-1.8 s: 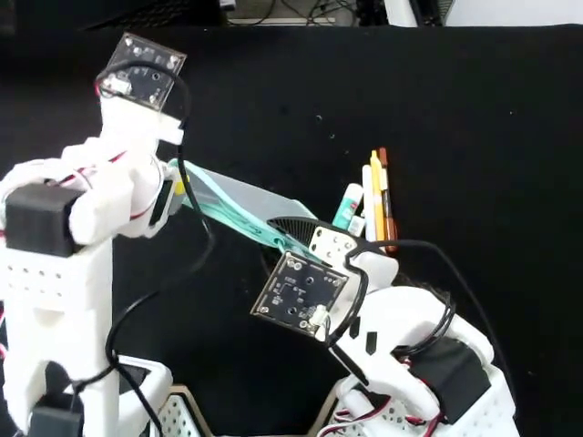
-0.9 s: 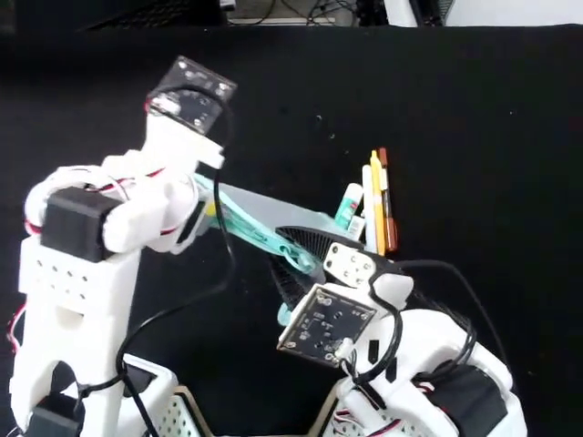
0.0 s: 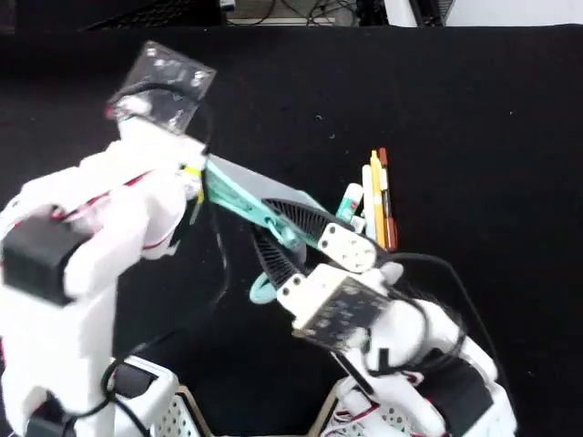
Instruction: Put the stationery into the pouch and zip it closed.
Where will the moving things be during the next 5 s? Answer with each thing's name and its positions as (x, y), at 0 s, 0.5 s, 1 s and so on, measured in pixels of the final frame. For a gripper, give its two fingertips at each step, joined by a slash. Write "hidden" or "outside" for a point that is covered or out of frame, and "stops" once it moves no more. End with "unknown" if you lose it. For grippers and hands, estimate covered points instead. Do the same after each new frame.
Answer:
translucent teal zipper pouch: (258, 203) (223, 194) (232, 208) (243, 231) (244, 232) (244, 232) (244, 232) (246, 232) (244, 227) (240, 221) (233, 213)
left gripper: (175, 164)/(200, 173) (82, 152)/(125, 154) (114, 166)/(149, 169) (148, 157)/(180, 161) (153, 184)/(181, 199) (172, 184)/(193, 205) (184, 179)/(197, 198) (195, 186)/(203, 196) (194, 185)/(200, 192) (189, 181)/(195, 187) (183, 177)/(189, 182)
right gripper: (252, 225)/(262, 200) (231, 209)/(246, 194) (244, 232)/(259, 217) (261, 266)/(273, 249) (261, 274)/(271, 252) (261, 274)/(271, 252) (261, 274)/(271, 252) (261, 273)/(270, 251) (259, 267)/(268, 244) (257, 259)/(266, 236) (251, 249)/(261, 229)

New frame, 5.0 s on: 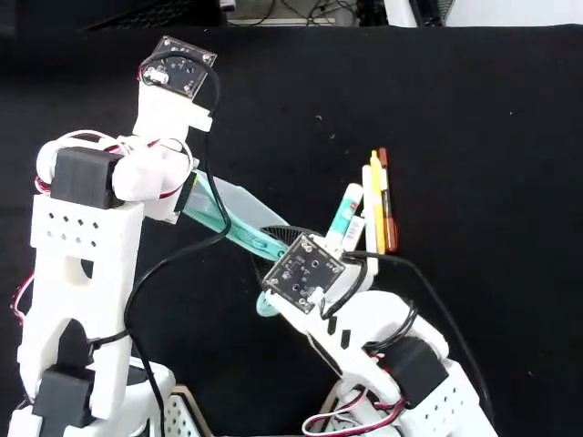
translucent teal zipper pouch: (233, 213) (219, 195) (200, 194) (201, 200) (202, 201) (202, 201) (204, 201) (209, 202) (209, 202) (204, 201) (203, 203)
left gripper: (183, 177)/(189, 182) (164, 176)/(171, 183) (145, 188)/(151, 193) (148, 193)/(154, 199) (148, 194)/(155, 199) (149, 194)/(155, 200) (150, 191)/(157, 196) (153, 180)/(159, 186) (156, 185)/(162, 191) (152, 190)/(158, 195) (148, 189)/(154, 194)
right gripper: (251, 249)/(261, 229) (241, 234)/(249, 210) (222, 222)/(231, 203) (221, 224)/(231, 205) (222, 225)/(232, 206) (222, 226)/(232, 207) (224, 230)/(234, 210) (229, 237)/(240, 216) (229, 234)/(240, 213) (228, 227)/(239, 201) (237, 239)/(258, 198)

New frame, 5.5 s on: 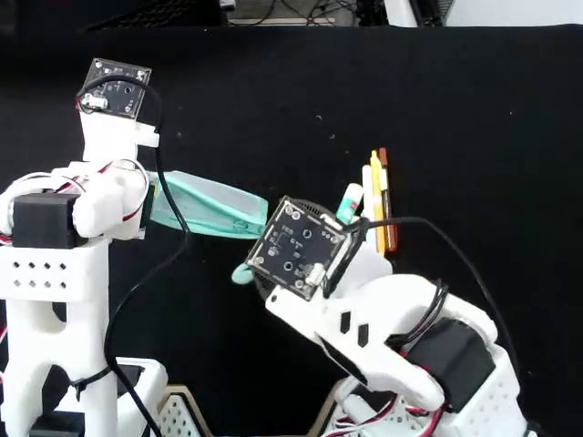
green and white glue stick: (343, 215) hidden (343, 215) (343, 214) (343, 211) (343, 207) (341, 203) (336, 193) (325, 177) (278, 179) (207, 193)
right gripper: (251, 261)/(288, 199) (294, 204)/(335, 167) (338, 197)/(372, 184) (329, 192)/(364, 183) (332, 186)/(365, 181) (333, 185)/(361, 182) (332, 187)/(353, 186) (324, 181)/(346, 179) (309, 171)/(336, 167) (257, 177)/(282, 163) (180, 194)/(200, 165)

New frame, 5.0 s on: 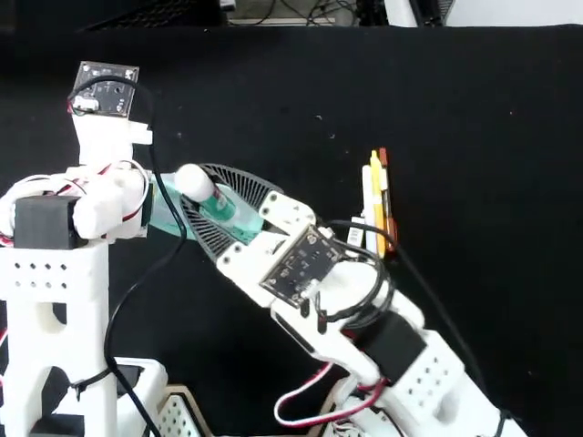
translucent teal zipper pouch: (205, 208) (205, 208) (206, 197) (207, 185) (209, 192) (211, 198) stops
green and white glue stick: (207, 193) (198, 197) (196, 195) (199, 174) (194, 185) (189, 197) (187, 201) stops
white eraser with barcode: (353, 243) (353, 243) (353, 243) (353, 243) hidden hidden (353, 243) (355, 239) (354, 243) (353, 252) (351, 262)
right gripper: (180, 194)/(200, 165) (173, 203)/(193, 169) (172, 203)/(191, 170) (200, 172)/(223, 150) (251, 177)/(282, 157) (302, 182)/(341, 165) (333, 218)/(371, 205) (341, 225)/(369, 218) (341, 227)/(366, 222) (341, 236)/(365, 231) (340, 244)/(364, 240)

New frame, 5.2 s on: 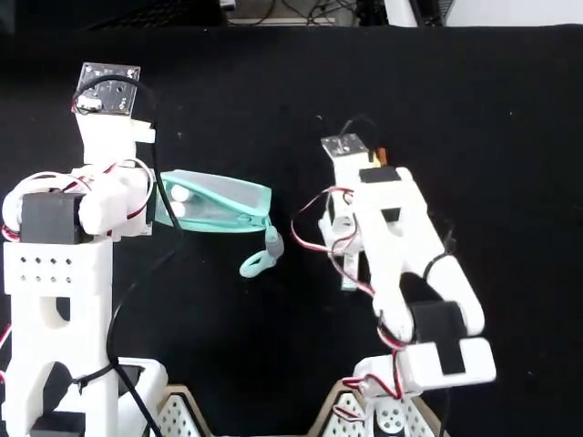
white eraser with barcode: (351, 266) (349, 260) (344, 253) (343, 253) (341, 254) (321, 252) (275, 245) (228, 238) (206, 209) (200, 198) (200, 205)
right gripper: (340, 248)/(363, 244) (336, 247)/(357, 242) (331, 243)/(352, 237) (327, 239)/(348, 232) (326, 240)/(345, 232) (306, 240)/(324, 230) (257, 240)/(275, 223) (208, 240)/(227, 217) (188, 212)/(205, 190) (202, 194)/(226, 161) (233, 186)/(271, 136)

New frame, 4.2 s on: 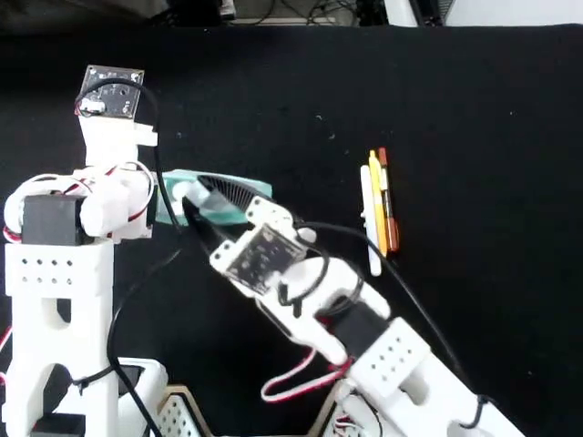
white pen: (371, 220) (371, 220) (371, 220) hidden (371, 220) (371, 220) (369, 221) (358, 241) (353, 263) (354, 275) hidden
right gripper: (183, 198)/(200, 177) (214, 191)/(244, 151) (257, 188)/(297, 140) (344, 202)/(383, 187) (350, 193)/(382, 185) (354, 191)/(381, 184) (352, 193)/(373, 187) (340, 211)/(358, 205) (334, 236)/(351, 229) (333, 256)/(351, 249) (328, 240)/(344, 232)

